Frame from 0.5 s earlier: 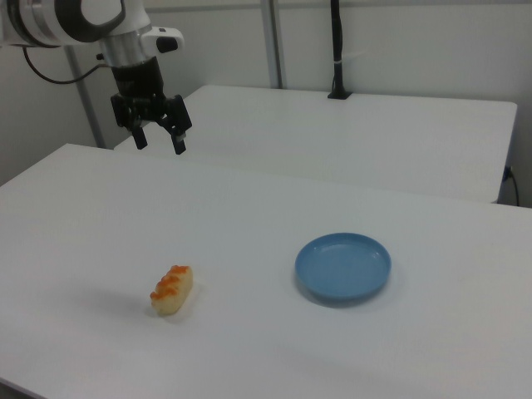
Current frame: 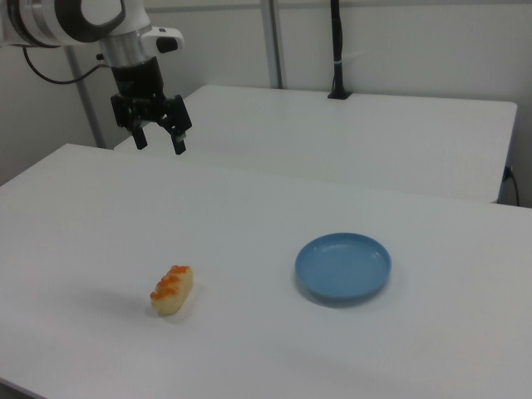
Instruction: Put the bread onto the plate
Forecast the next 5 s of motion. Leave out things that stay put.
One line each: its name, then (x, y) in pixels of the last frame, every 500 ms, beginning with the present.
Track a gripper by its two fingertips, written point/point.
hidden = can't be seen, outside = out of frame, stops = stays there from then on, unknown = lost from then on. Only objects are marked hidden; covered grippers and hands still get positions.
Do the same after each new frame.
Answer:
toasted bread: (172, 289) (172, 289) (172, 289) (170, 290) (168, 291) (172, 288) (215, 259) (259, 230) (293, 241) (327, 253) (332, 256)
gripper: (180, 153)/(145, 148) (179, 163)/(144, 159) (176, 201)/(141, 196) (181, 248)/(148, 244) (184, 283)/(150, 280) (180, 297)/(158, 296) (195, 268)/(181, 268) (267, 237)/(252, 236) (335, 257)/(318, 257) (342, 261)/(326, 261) (351, 263)/(320, 262)

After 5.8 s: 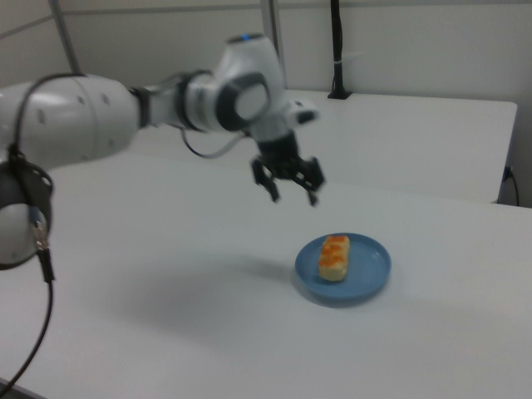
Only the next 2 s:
gripper: (312, 204)/(277, 201) (211, 160)/(179, 155) (168, 155)/(134, 151) (166, 159)/(132, 155) (166, 159)/(132, 155)

